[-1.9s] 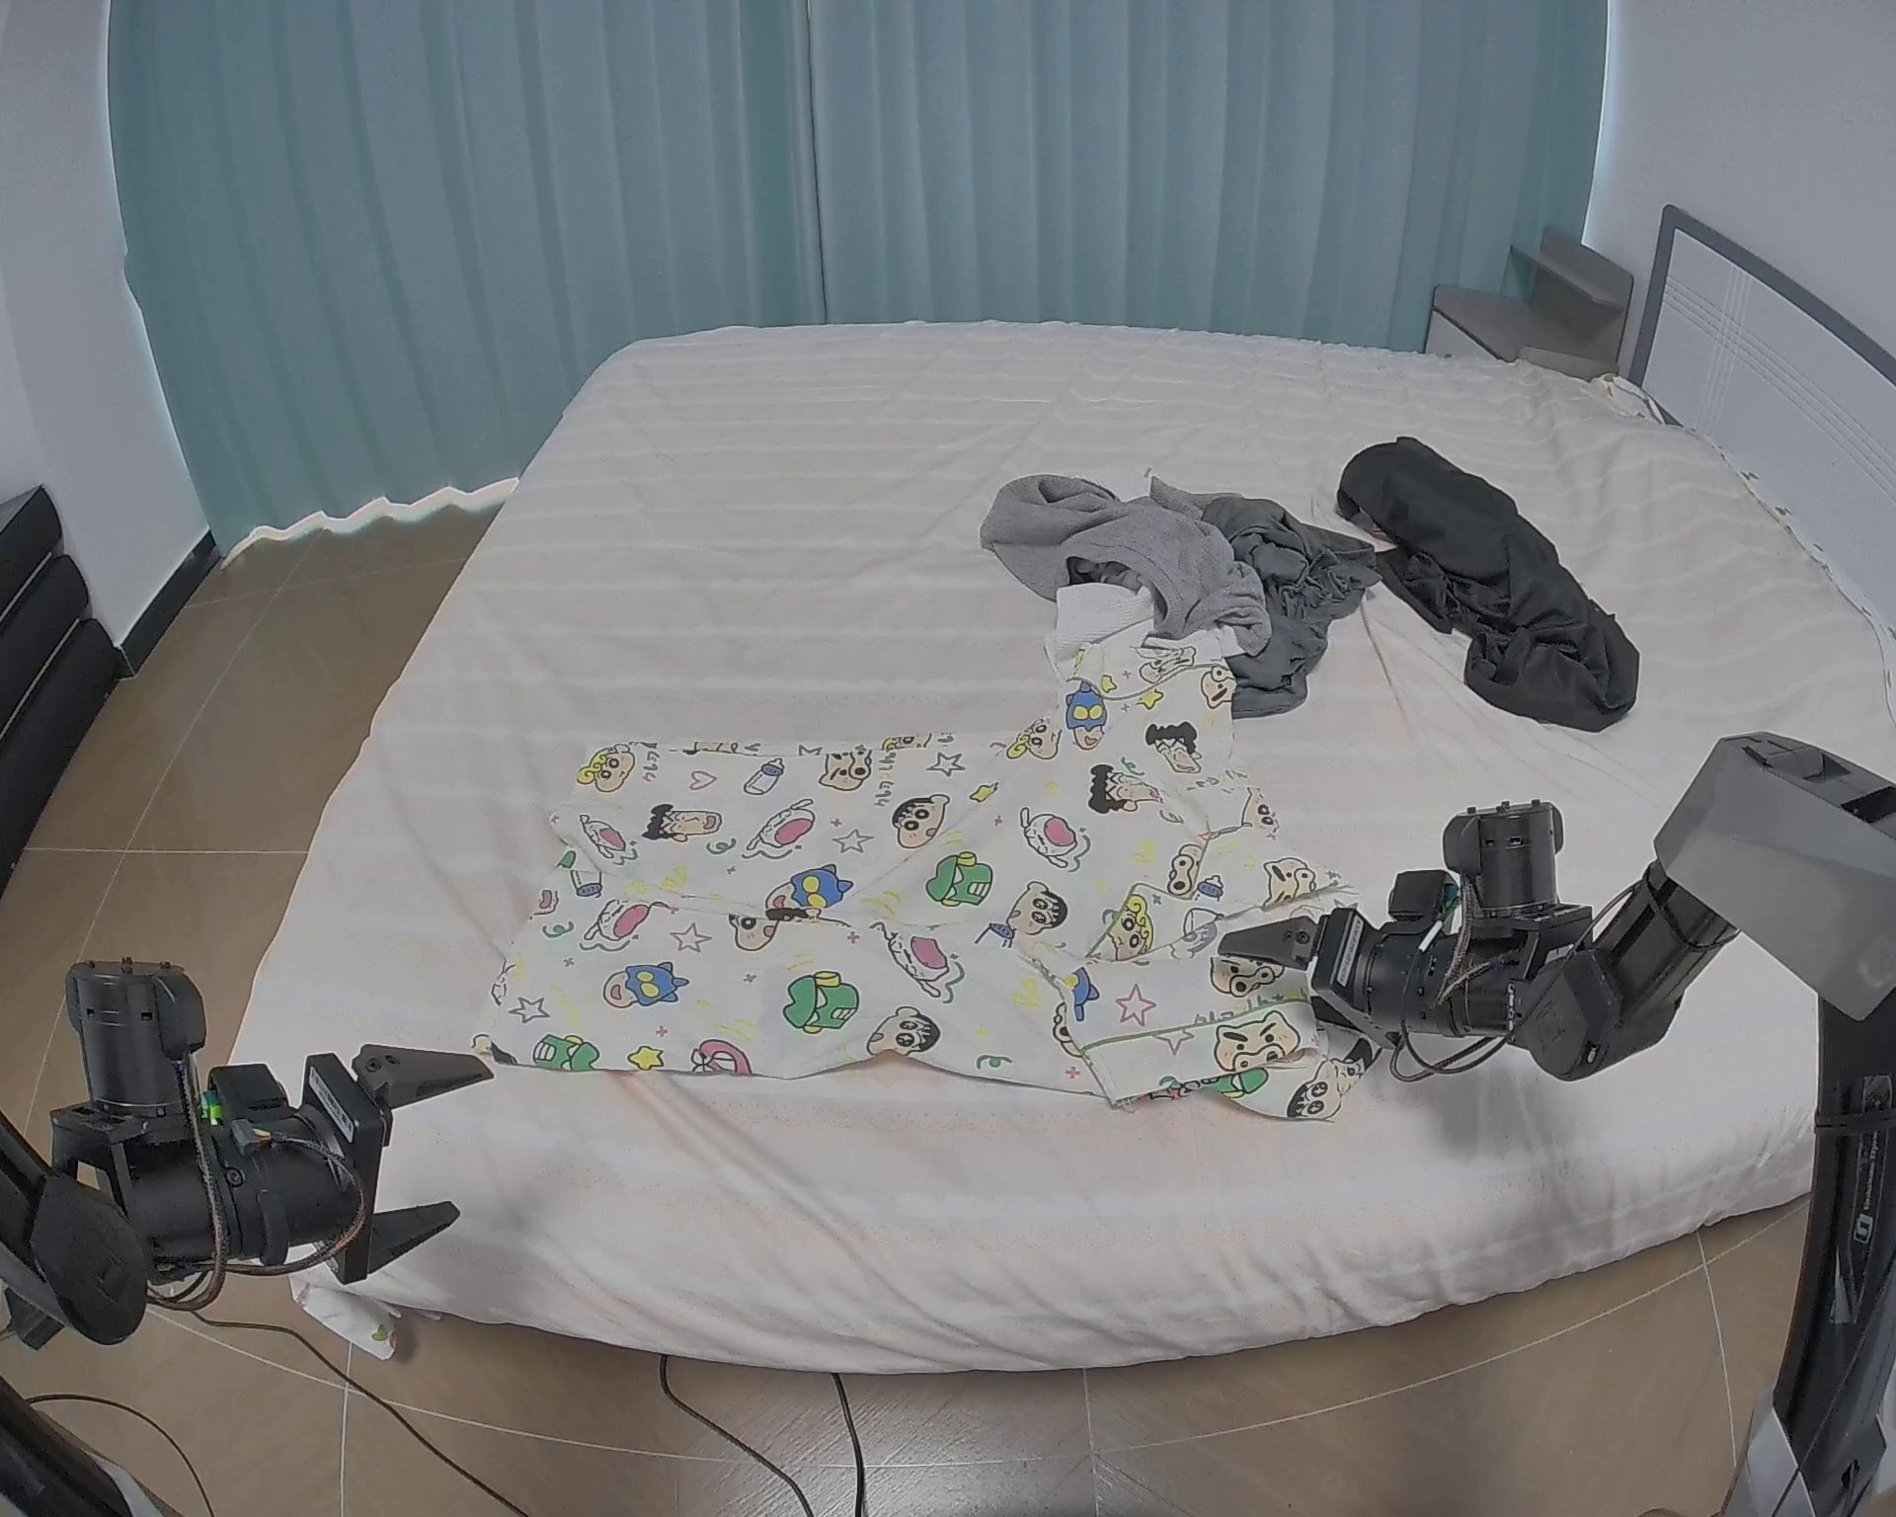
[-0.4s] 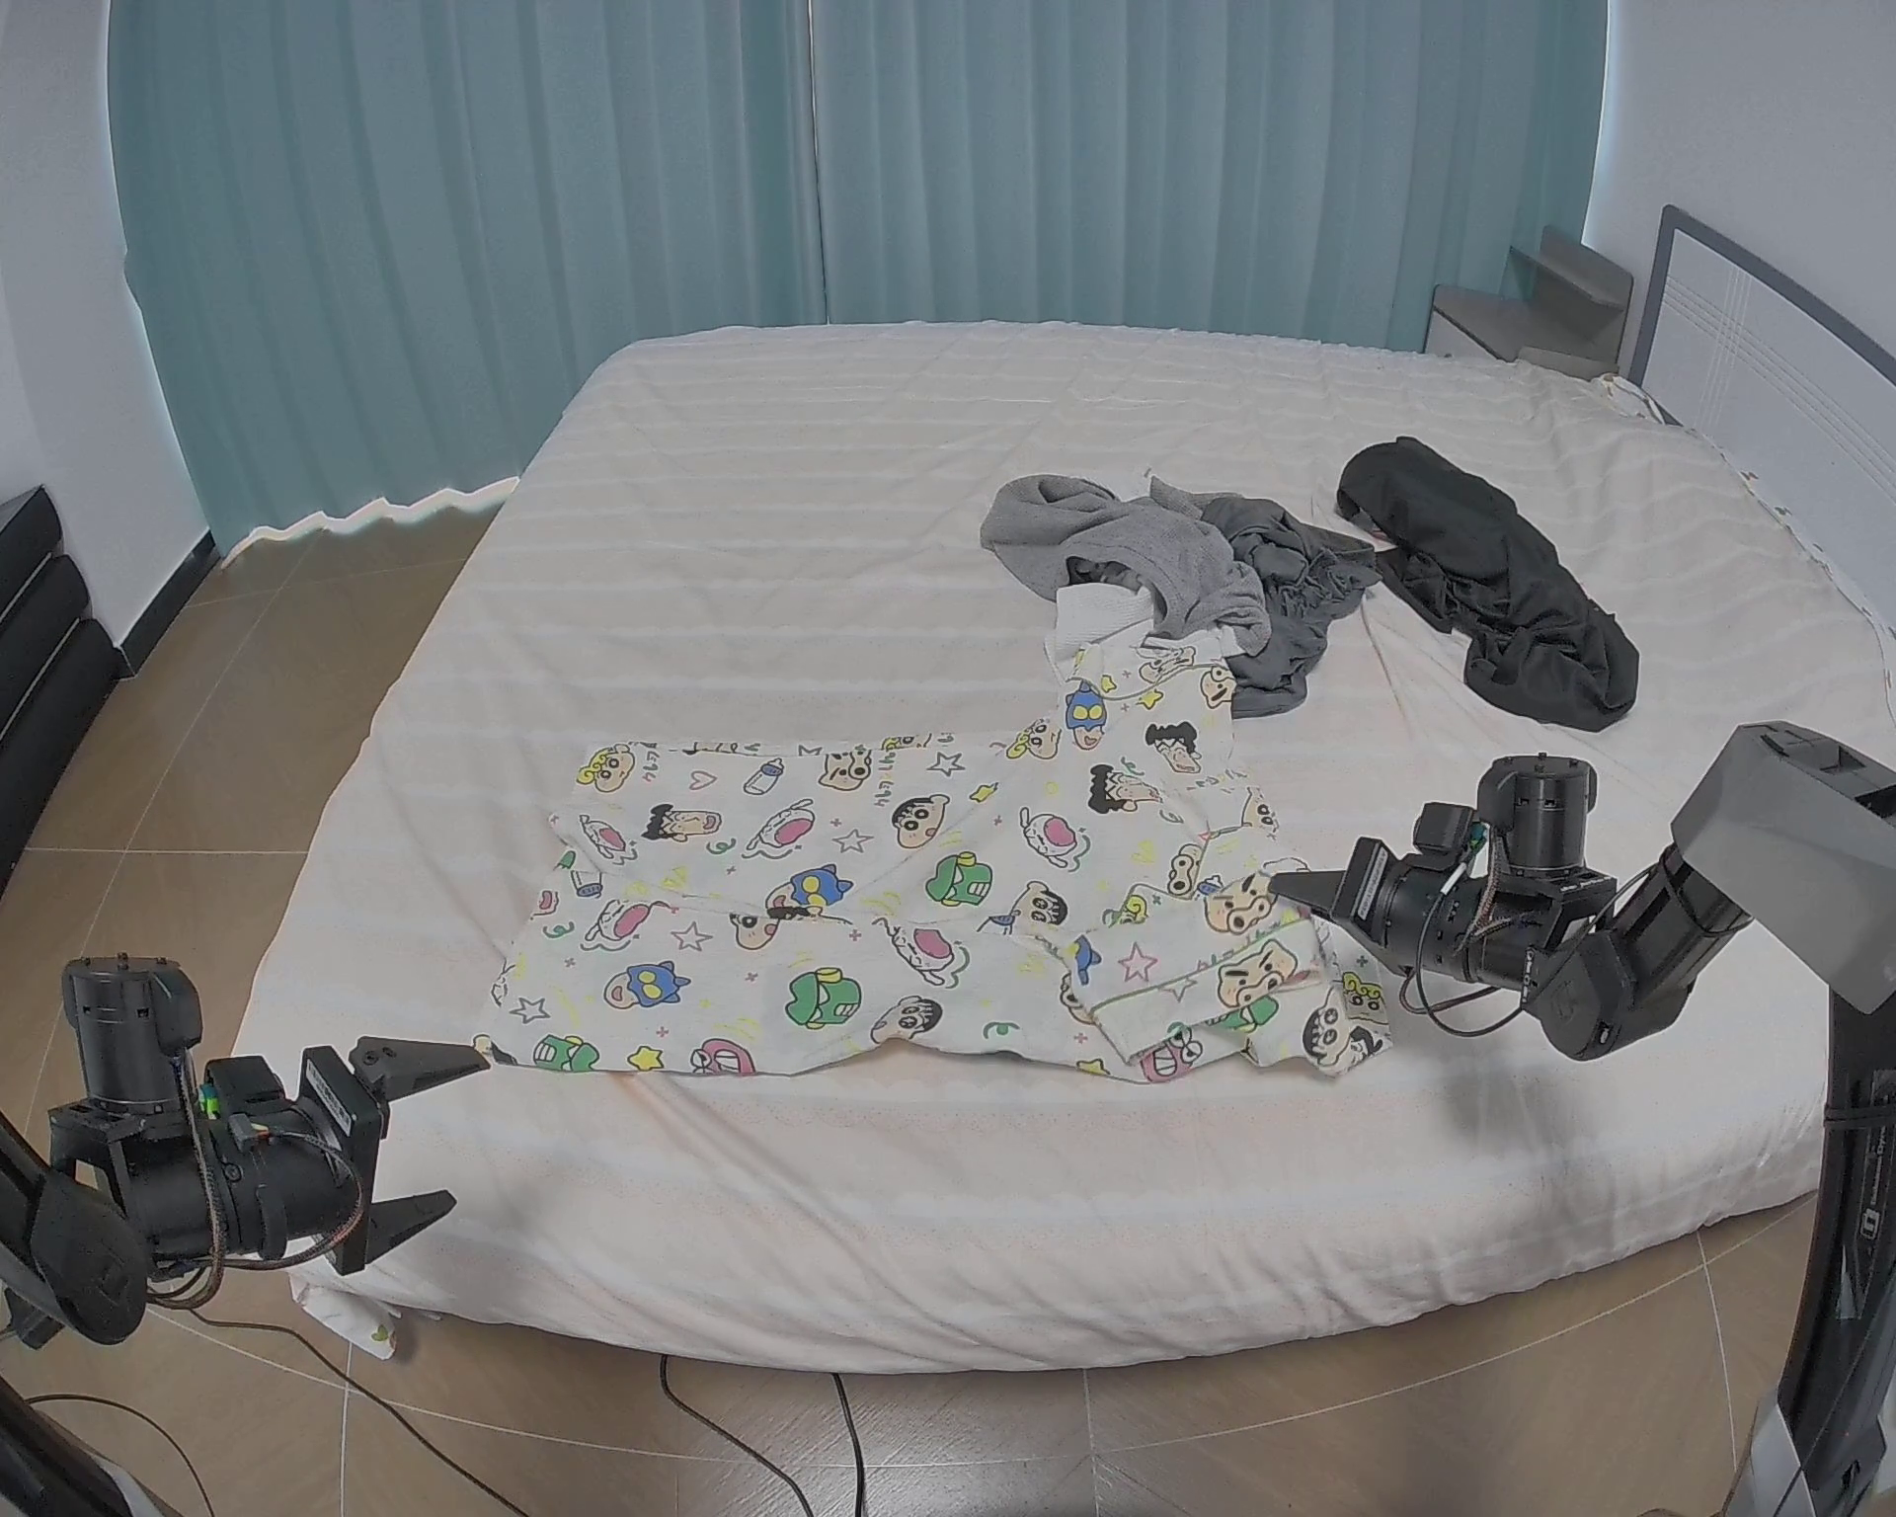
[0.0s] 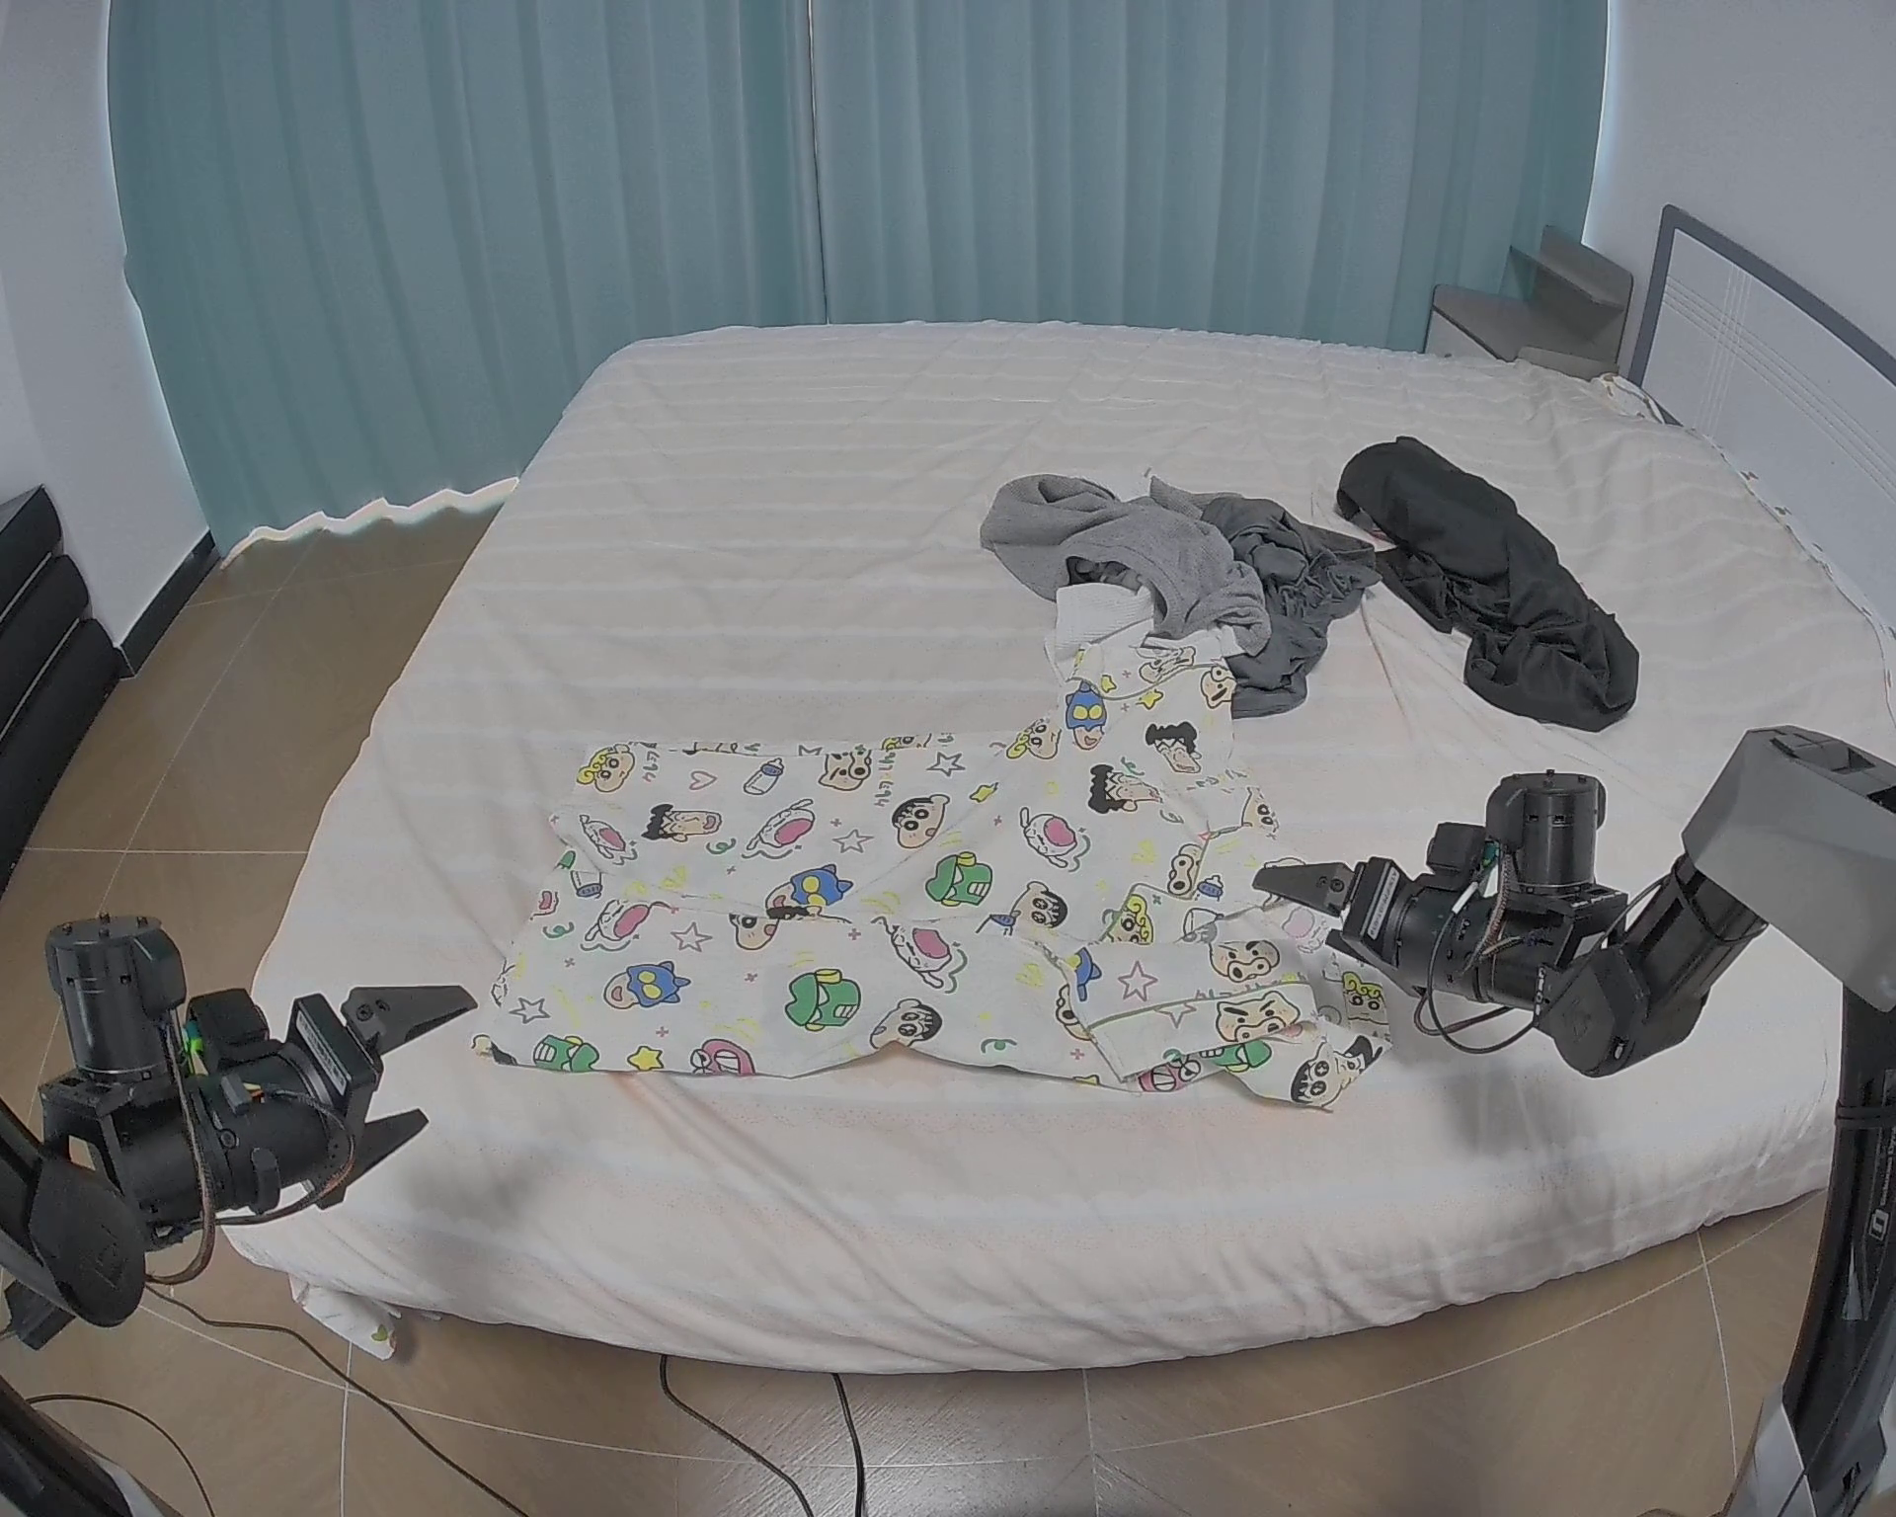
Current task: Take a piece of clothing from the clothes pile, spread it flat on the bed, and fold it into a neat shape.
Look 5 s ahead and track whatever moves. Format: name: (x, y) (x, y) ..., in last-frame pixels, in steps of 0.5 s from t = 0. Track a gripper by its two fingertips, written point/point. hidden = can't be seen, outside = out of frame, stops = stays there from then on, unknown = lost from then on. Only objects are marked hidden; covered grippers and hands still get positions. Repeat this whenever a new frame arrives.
white cartoon-print shirt: (942, 898) (943, 945) (945, 992) (945, 1023) stops
robot's left gripper: (421, 1118)/(464, 1003) (402, 1041)/(458, 932) (409, 1027)/(485, 949) (426, 1022)/(526, 1015) (463, 1029)/(555, 1044) (484, 1043)/(574, 1059) (497, 1052)/(586, 1070) (543, 1071)/(547, 1072) (524, 1087)/(528, 1087) (498, 1098)/(501, 1099) (487, 1117)/(492, 1118)
robot's right gripper: (1260, 881)/(1329, 939) (1324, 962)/(1401, 1020) (1348, 998)/(1424, 1049) (1343, 1028)/(1421, 1075) (1338, 1051)/(1412, 1104) (1334, 1057)/(1407, 1110) (1320, 1074)/(1394, 1125) (1310, 1084)/(1385, 1135) (1308, 1090)/(1383, 1141) (1307, 1097)/(1383, 1147) (1304, 1106)/(1380, 1155)

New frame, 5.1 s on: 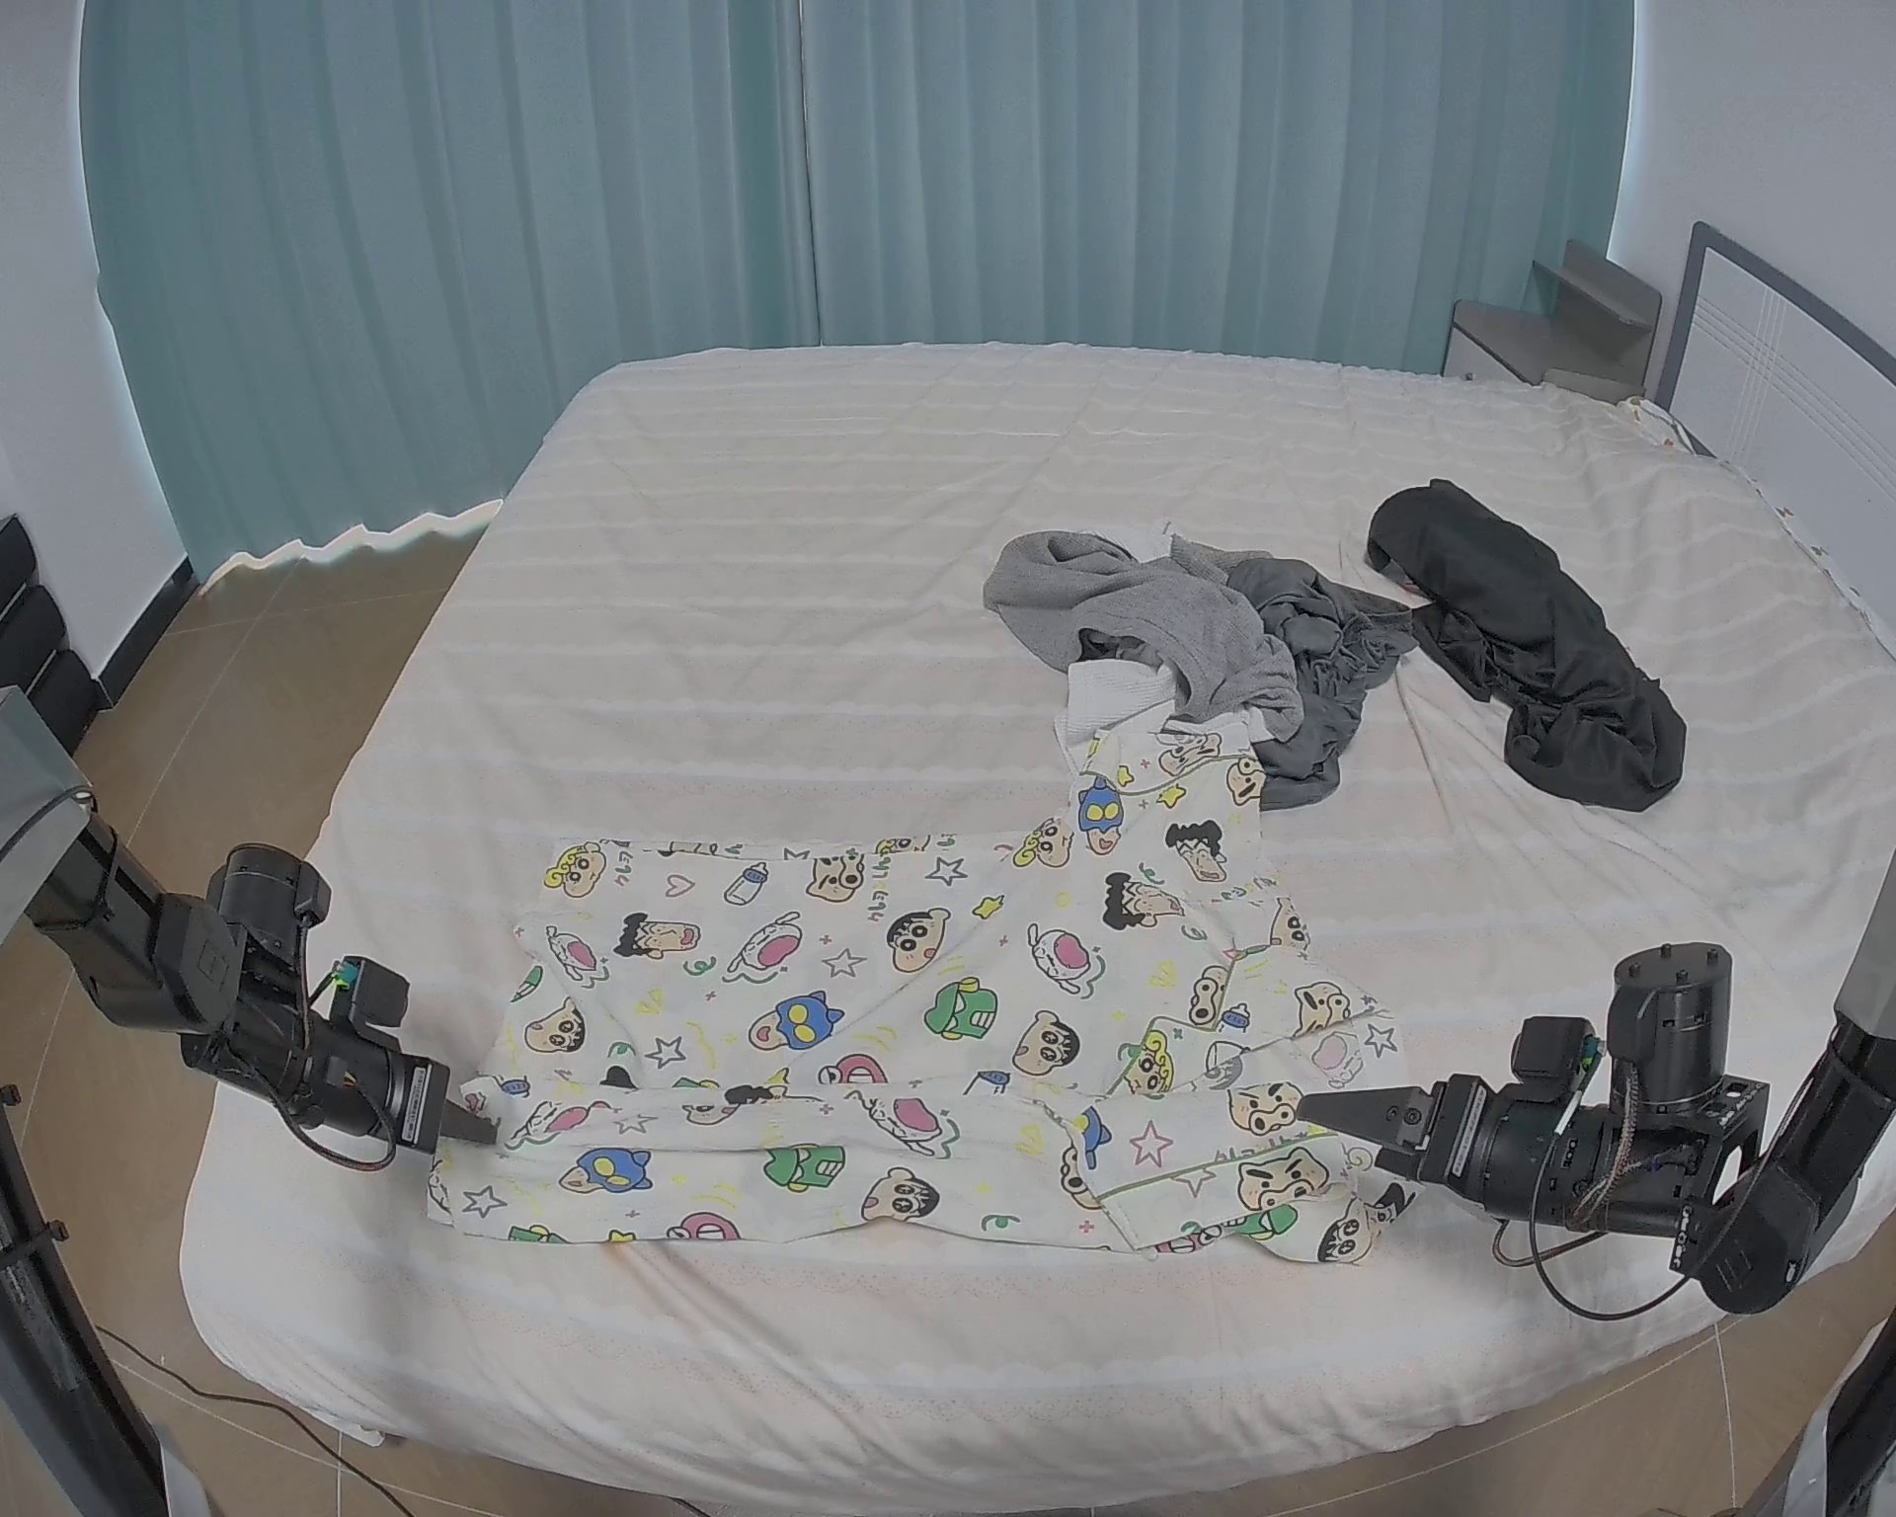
white cartoon-print shirt: (942, 1028) (939, 1028) (939, 1028) (942, 1078) (945, 1144) stops
robot's left gripper: (487, 1132)/(491, 1133) (479, 1108)/(485, 1109) (387, 1070)/(479, 1083) (349, 1050)/(442, 1062) (366, 1011)/(459, 1018) (450, 954)/(546, 961) (524, 960)/(618, 966) (575, 972)/(579, 972) (547, 911)/(552, 911) stops
robot's right gripper: (1303, 1107)/(1380, 1156) (1302, 1110)/(1378, 1159) (1301, 1109)/(1378, 1159) (1296, 1113)/(1373, 1161) (1296, 1104)/(1372, 1152) (1294, 1104)/(1370, 1152) (1290, 1106)/(1367, 1154) (1254, 972)/(1336, 1032) (1263, 898)/(1356, 949) (1218, 893)/(1309, 937) (1192, 895)/(1207, 901)

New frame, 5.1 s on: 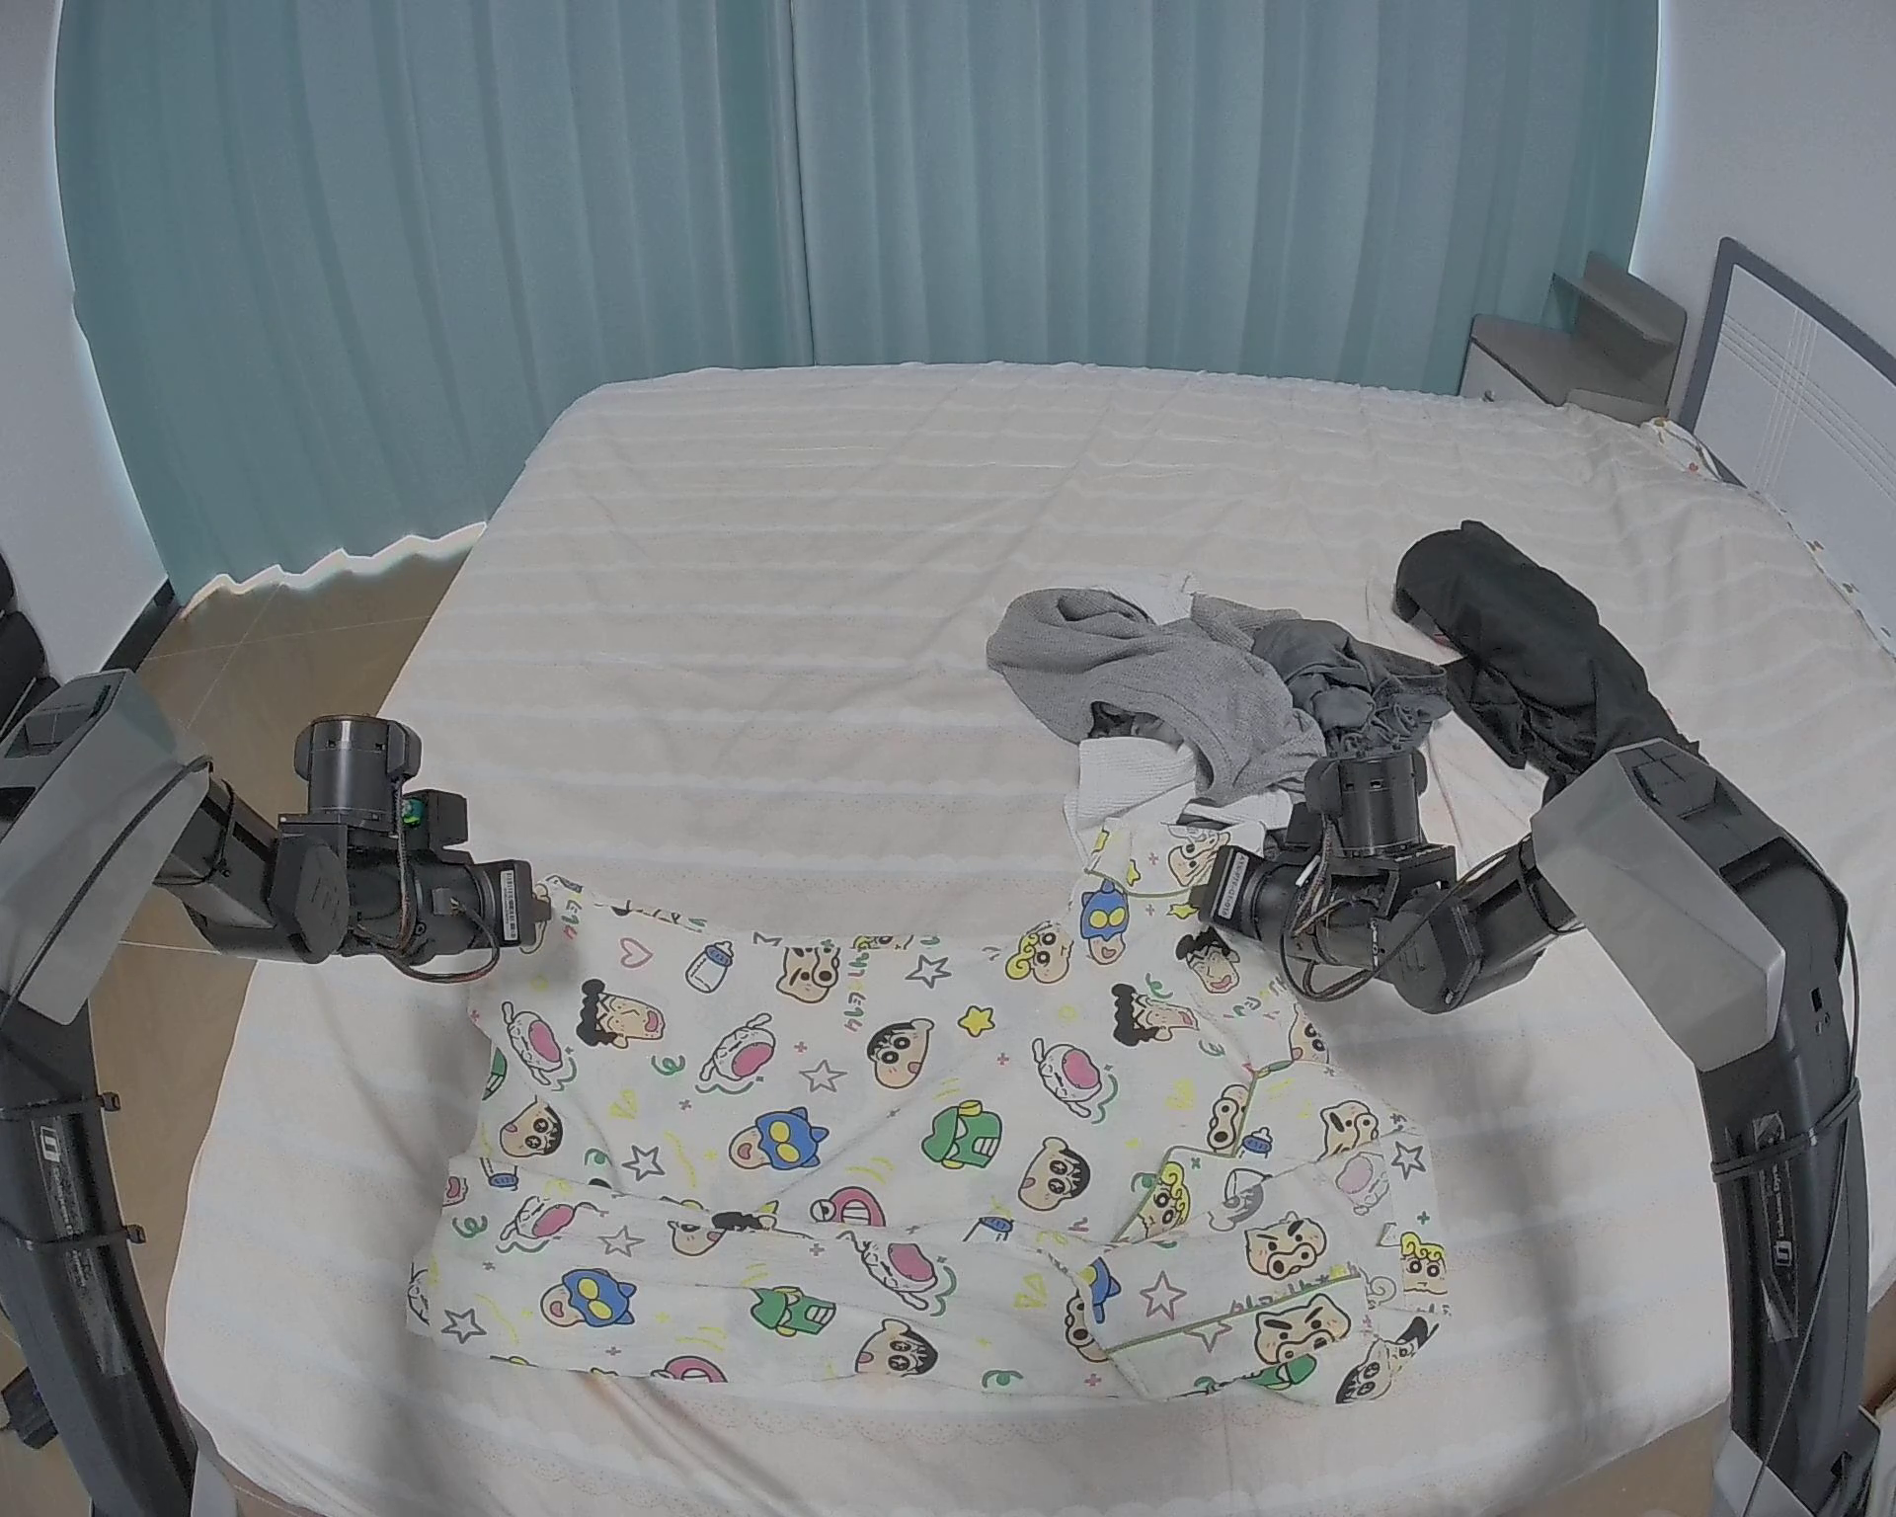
white cartoon-print shirt: (936, 1135) (933, 1127) (930, 1124) (930, 1142) (930, 1160) (930, 1199) (930, 1222) stops
robot's left gripper: (539, 912)/(544, 912) (524, 898)/(529, 897) (520, 890)/(525, 889) (512, 916)/(517, 916) (498, 941)/(502, 941) (487, 1037)/(492, 1038) (489, 1129)/(494, 1130) (460, 1168)/(535, 1186) (379, 1158)/(476, 1162) (421, 1160)/(441, 1076) (439, 1212)/(454, 1128)
robot's right gripper: (1197, 896)/(1201, 898) (1223, 854)/(1227, 856) (1235, 840)/(1239, 842) (1246, 881)/(1250, 883) (1277, 934)/(1280, 936) (1291, 1066)/(1294, 1066) (1285, 1168)/(1289, 1168) (1271, 1193)/(1311, 1194) (1310, 1152)/(1391, 1160) (1315, 1090)/(1395, 1101) (1303, 1096)/(1347, 1103)

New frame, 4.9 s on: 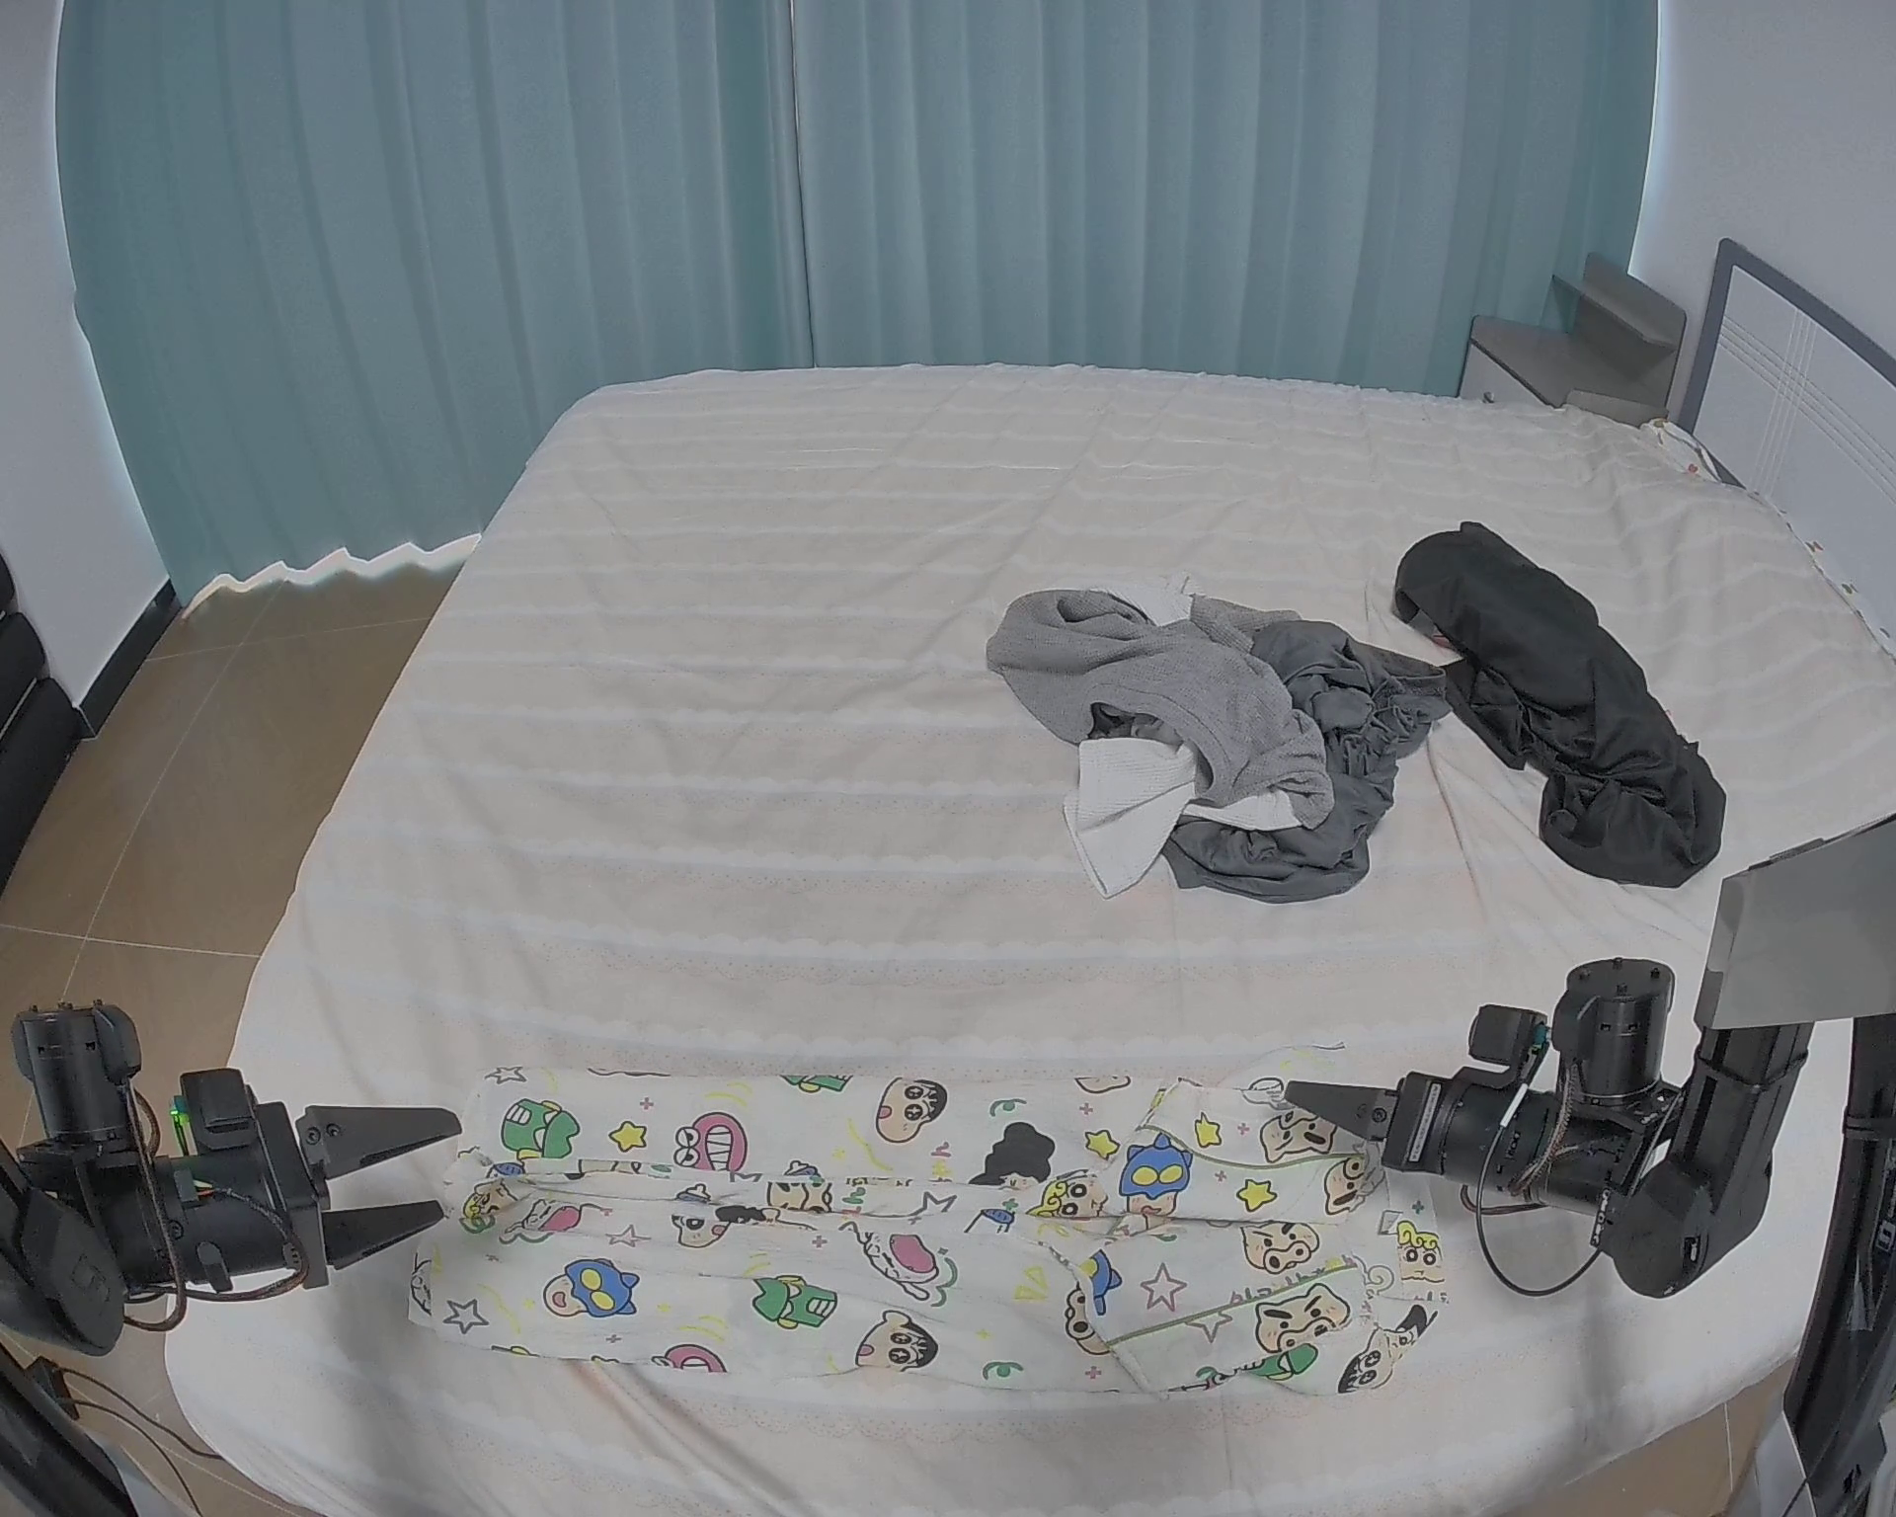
robot's left gripper: (436, 1206)/(450, 1121) (447, 1226)/(462, 1140) (449, 1230)/(465, 1143) (452, 1233)/(467, 1147) (456, 1240)/(474, 1160) (460, 1250)/(481, 1174) (467, 1259)/(488, 1182) (471, 1263)/(492, 1186) (454, 1247)/(480, 1177) (374, 1186)/(423, 1104) (332, 1074)/(386, 988)
robot's right gripper: (1292, 1088)/(1362, 1100) (1322, 1081)/(1326, 1082) (1299, 1054)/(1303, 1054) (1266, 1010)/(1354, 1019) (1138, 981)/(1253, 985) (1072, 1084)/(1197, 1064) (1120, 1099)/(1127, 1098) (1106, 1072)/(1125, 1069) (1094, 1047)/(1223, 1035) (1331, 989)/(1432, 1022) (1402, 1007)/(1470, 1057)

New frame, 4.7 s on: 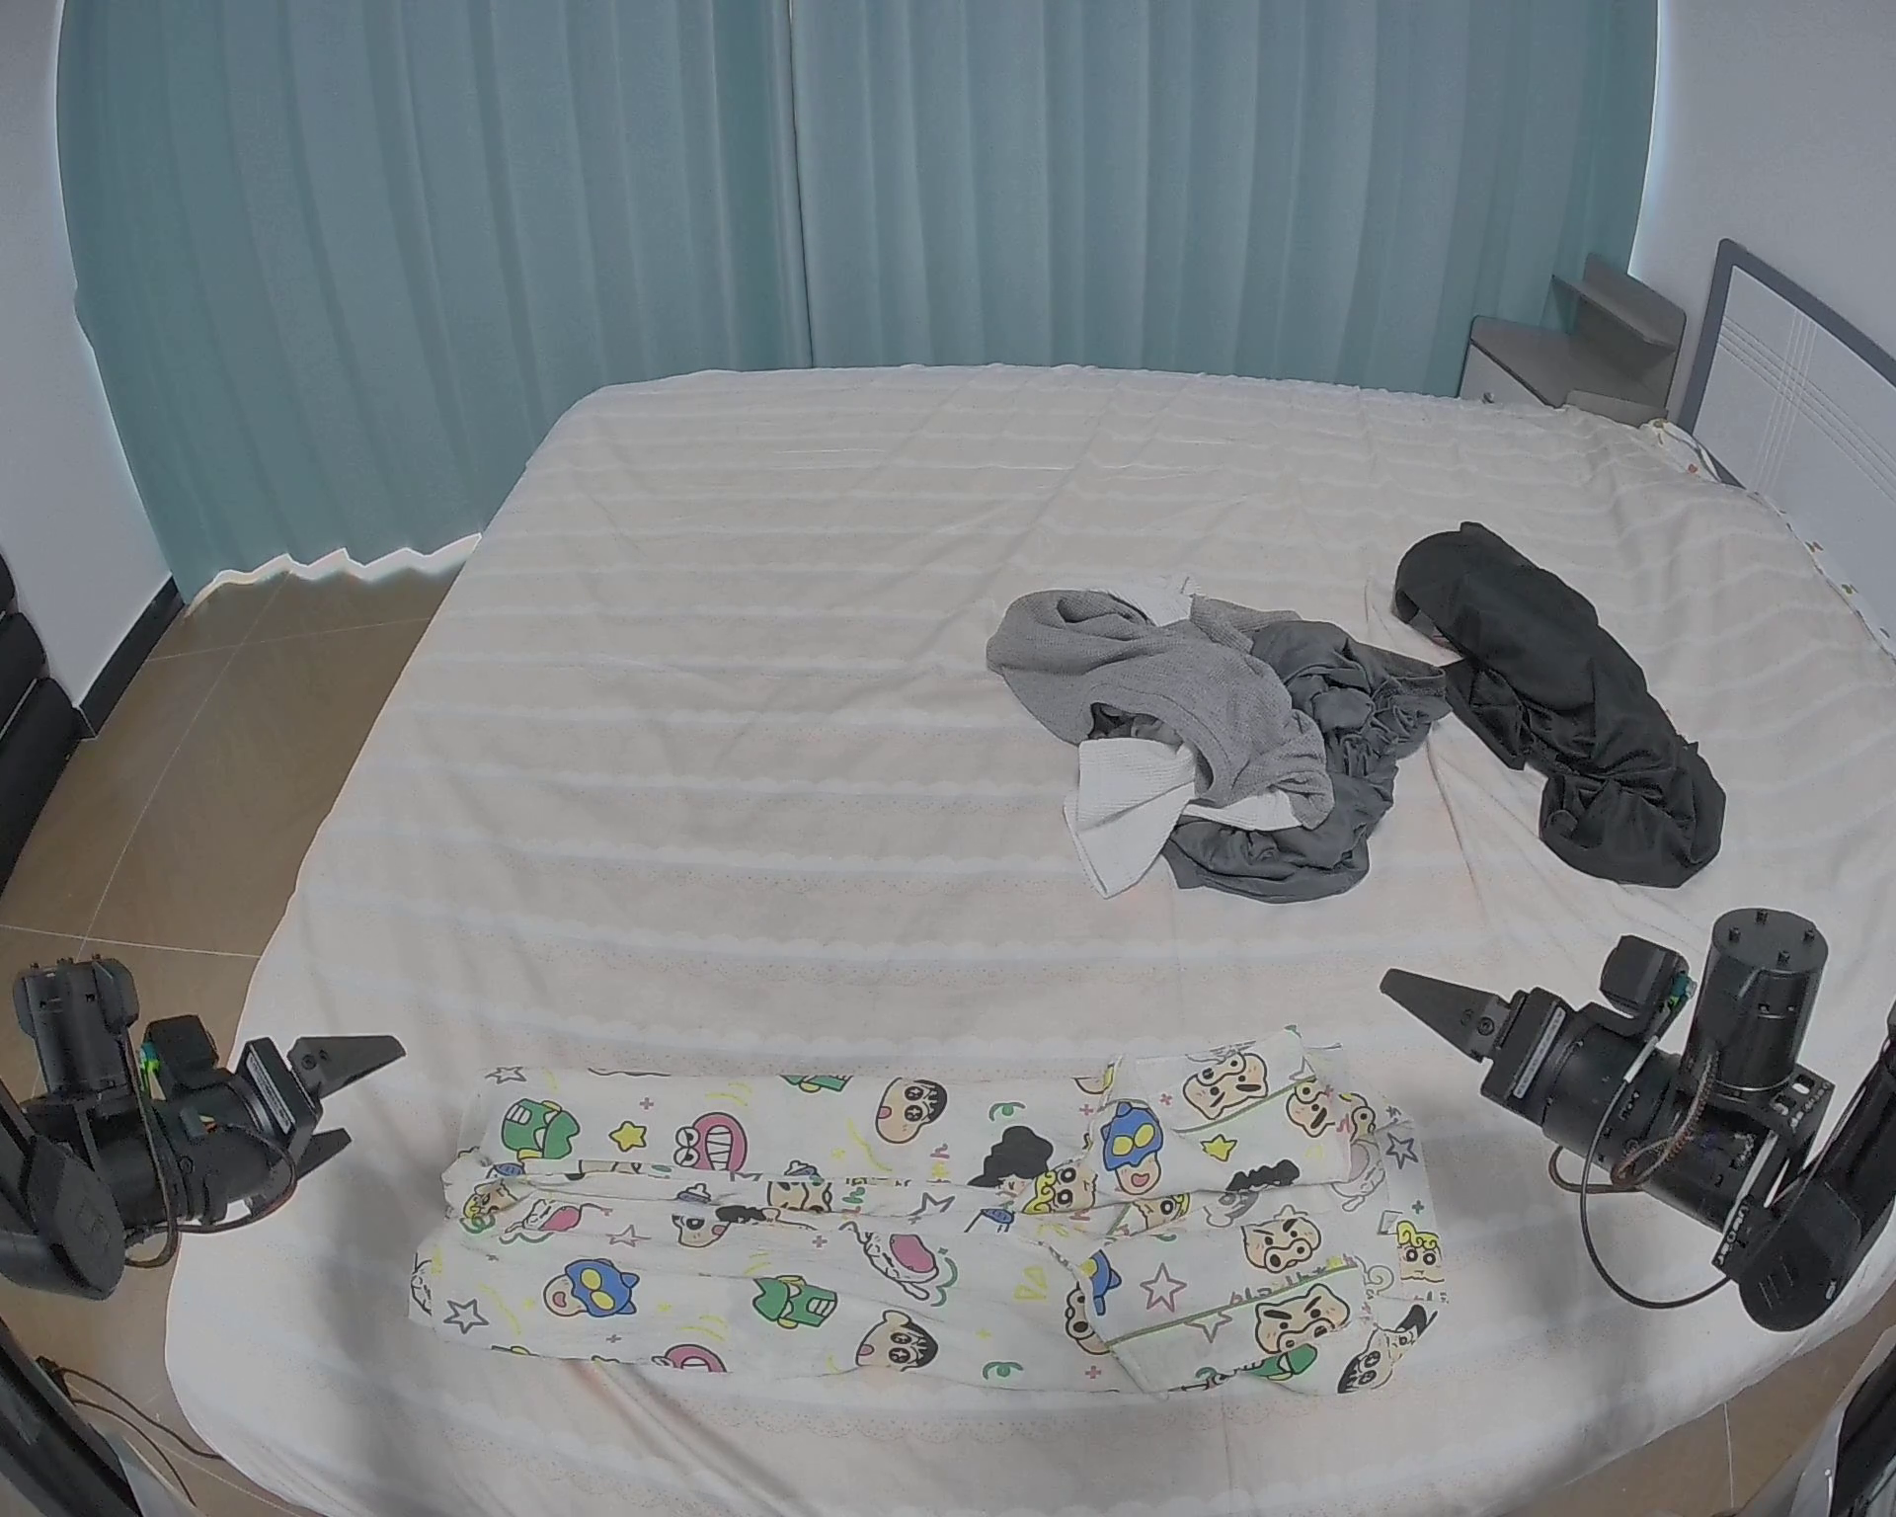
robot's left gripper: (346, 1137)/(396, 1051) (341, 1055)/(410, 984) (448, 1070)/(538, 1028) (477, 1122)/(570, 1082) (484, 1123)/(567, 1089) (506, 1086)/(509, 1084) (499, 1040)/(503, 1038) (506, 1030)/(510, 1028) (461, 1066)/(531, 1035) (438, 1131)/(529, 1115) (467, 1160)/(568, 1152)
robot's right gripper: (1390, 981)/(1468, 1031) (1398, 1025)/(1465, 1074) (1384, 1069)/(1453, 1114) (1375, 1095)/(1445, 1137) stops

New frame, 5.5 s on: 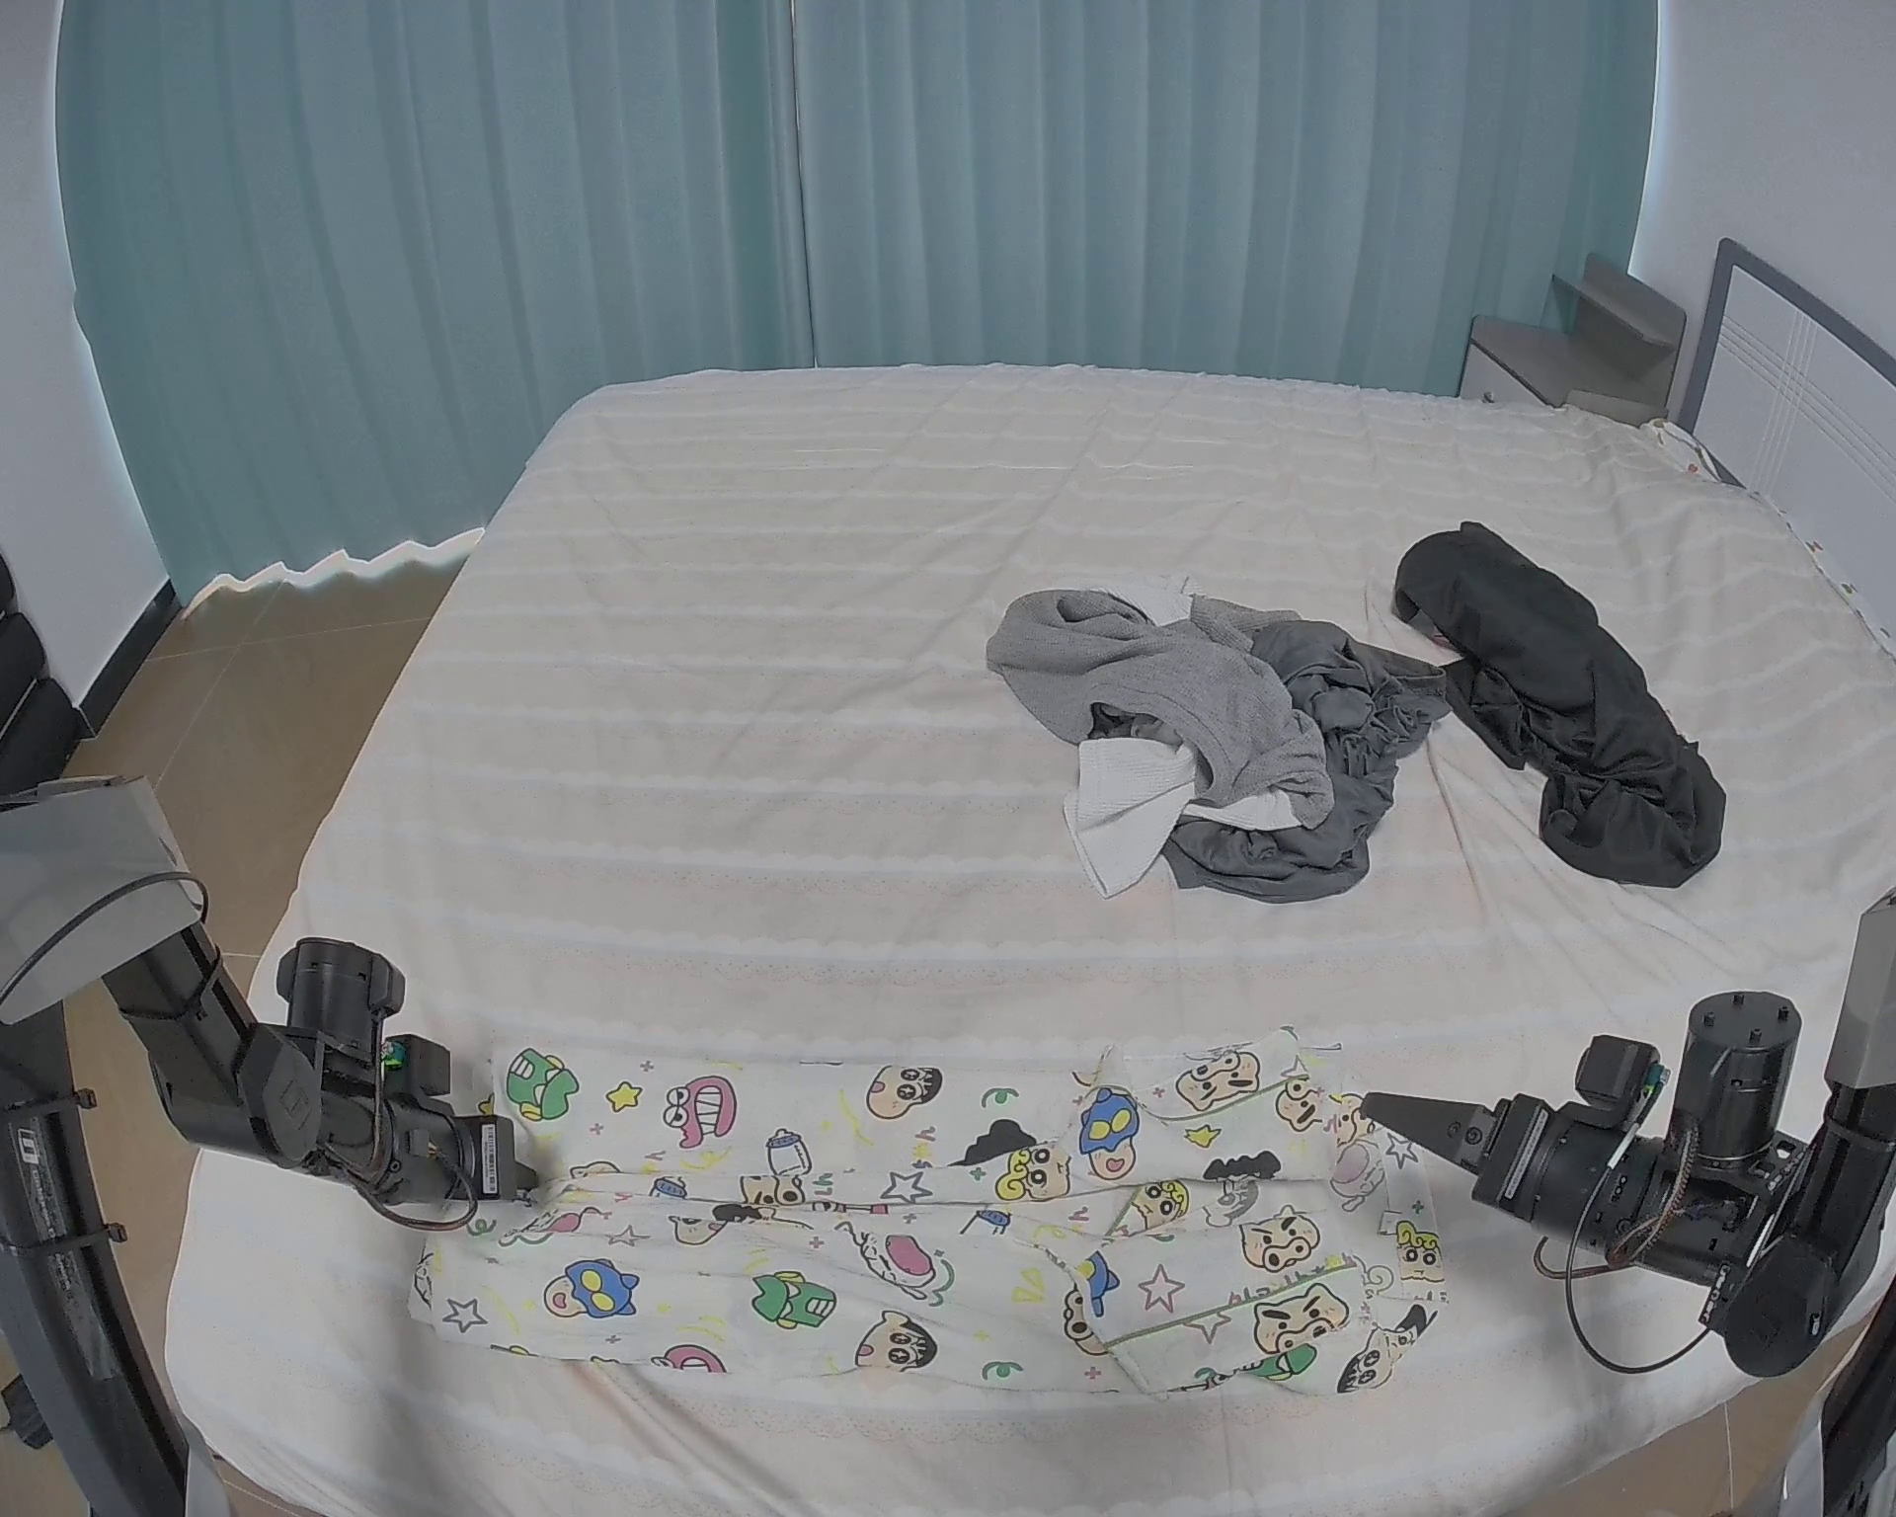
white cartoon-print shirt: (927, 1215) (918, 1212) (847, 1203) (720, 1192) (700, 1188) (751, 1188) (806, 1193) (846, 1201) (859, 1205) (862, 1206) (862, 1182)
robot's left gripper: (523, 1179)/(531, 1179) (488, 1161)/(495, 1160) (399, 1124)/(405, 1123) (261, 1071)/(266, 1068) (235, 1042)/(240, 1040) (425, 1014)/(433, 1011) (734, 1038)/(745, 1035) (904, 1037)/(915, 1034) (878, 1061)/(1046, 995) (803, 1083)/(971, 1014) (723, 1144)/(891, 1081)

